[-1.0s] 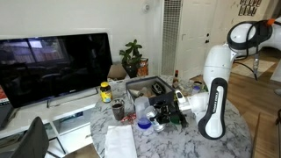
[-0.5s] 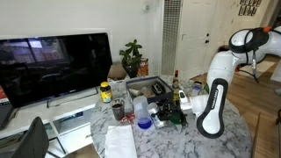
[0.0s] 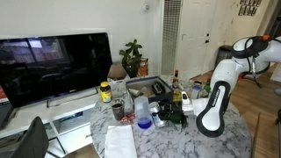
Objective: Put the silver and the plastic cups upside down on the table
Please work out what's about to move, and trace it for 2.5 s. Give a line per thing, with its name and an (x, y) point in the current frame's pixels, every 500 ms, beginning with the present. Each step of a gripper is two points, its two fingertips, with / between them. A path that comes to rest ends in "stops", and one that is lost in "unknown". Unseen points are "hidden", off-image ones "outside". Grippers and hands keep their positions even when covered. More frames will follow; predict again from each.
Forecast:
silver cup: (157, 115) (160, 119) stops
gripper: (154, 105)/(153, 115) (161, 113)/(161, 125) (169, 113)/(170, 125) (176, 112)/(177, 125) (175, 112)/(175, 124) (171, 103)/(171, 116)

